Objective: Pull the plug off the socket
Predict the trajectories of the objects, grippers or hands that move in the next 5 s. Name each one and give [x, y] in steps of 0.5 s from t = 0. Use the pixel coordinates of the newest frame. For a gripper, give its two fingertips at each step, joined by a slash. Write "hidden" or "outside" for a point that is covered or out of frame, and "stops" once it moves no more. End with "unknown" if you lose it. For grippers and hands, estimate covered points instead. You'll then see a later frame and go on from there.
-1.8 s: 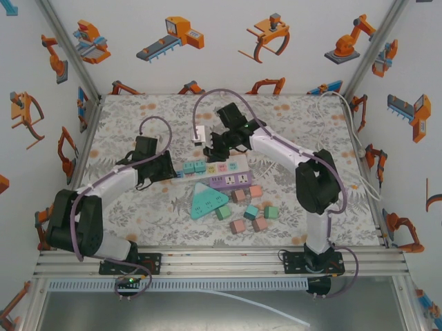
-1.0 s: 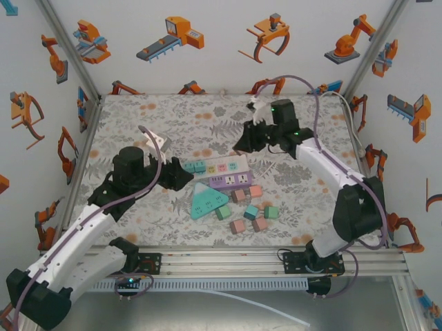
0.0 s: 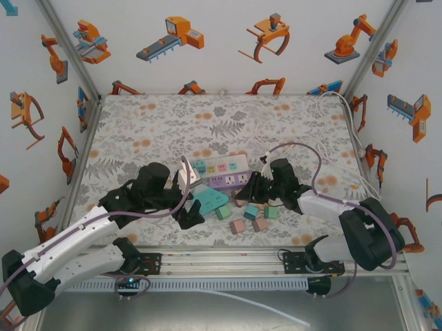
robot's left gripper: [199, 190]/[209, 211] [198, 189]/[209, 210] [196, 188]/[208, 208] [191, 183]/[205, 202] [152, 163]/[175, 169] [146, 159]/[166, 157] [157, 156]/[172, 153] [167, 161]/[175, 159] [169, 163]/[176, 161] stops
robot's right gripper: [239, 186]/[243, 188] [237, 192]/[242, 194] [237, 192]/[246, 194] [243, 187]/[253, 187] [226, 153]/[236, 142] [206, 161]/[207, 143] [196, 169]/[194, 156] [193, 168]/[192, 160] stops

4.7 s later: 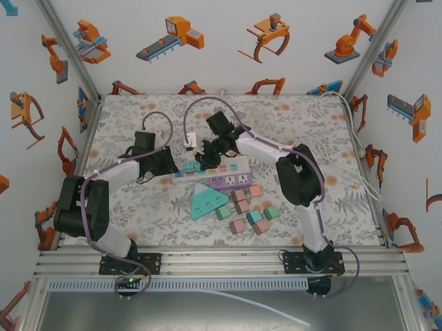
teal cube plug: [200, 165] [200, 165] [200, 163] [198, 156] [206, 157] [227, 166] [247, 175] [258, 185] [258, 196] [258, 201] [260, 202]
robot's left gripper: [171, 162]/[178, 161] [171, 162]/[178, 161] [172, 162]/[179, 161] [173, 162]/[179, 161] [171, 167]/[179, 166] [178, 156]/[185, 157] [200, 175]/[208, 191] [200, 181]/[211, 203] stops
robot's right gripper: [193, 165]/[193, 159] [193, 164]/[193, 157] [195, 165]/[195, 159] [192, 158]/[192, 151] [191, 143]/[193, 137] [208, 126]/[213, 123] [253, 143]/[259, 144] [264, 178]/[269, 181] [263, 186]/[268, 189] [263, 189]/[268, 192] [266, 191]/[276, 196]

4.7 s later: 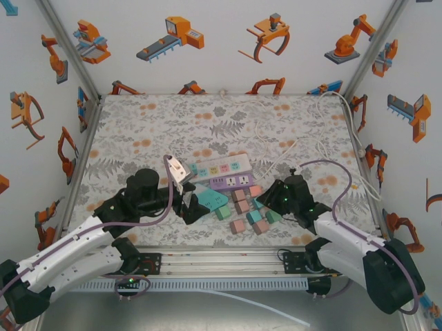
teal cube plug: [191, 169] [191, 169] [191, 169] [191, 169] [191, 169] [191, 169] [191, 169] [191, 169] [188, 165] [184, 162] [193, 150]
robot's left gripper: [198, 180]/[211, 201] [195, 177]/[210, 197] [156, 166]/[180, 170] [145, 171]/[167, 164] [152, 168]/[169, 161] [160, 163]/[170, 159] [167, 164]/[175, 161] [171, 169]/[178, 166] [171, 168]/[178, 166] [171, 168]/[177, 166] [168, 160]/[175, 159]
robot's right gripper: [264, 189]/[271, 194] [267, 186]/[276, 191] [251, 159]/[262, 156] [211, 166]/[215, 151] [191, 166]/[191, 150] [185, 170]/[183, 158] [183, 171]/[182, 164] [182, 170]/[181, 163] [177, 165]/[176, 158] [175, 160]/[175, 153] [185, 139]/[188, 133]

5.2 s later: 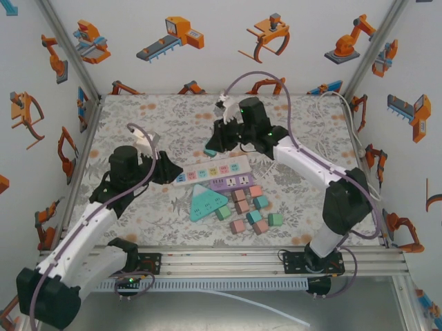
teal cube plug: [211, 150] [235, 163] [260, 176] [271, 184] [267, 188] stops
robot's left gripper: [173, 157]/[180, 159] [197, 178]/[202, 187] [209, 183]/[216, 203] [209, 180]/[218, 204] [210, 177]/[219, 201] [204, 170]/[217, 194] [147, 148]/[174, 153] [111, 167]/[136, 162] [118, 158]/[140, 153] [130, 157]/[151, 156] [127, 156]/[149, 154]
robot's right gripper: [205, 134]/[210, 131] [253, 144]/[259, 145] [282, 166]/[287, 170] [276, 169]/[280, 173] [273, 173]/[279, 179] [281, 165]/[291, 171] [301, 148]/[325, 157] [304, 153]/[327, 158] stops

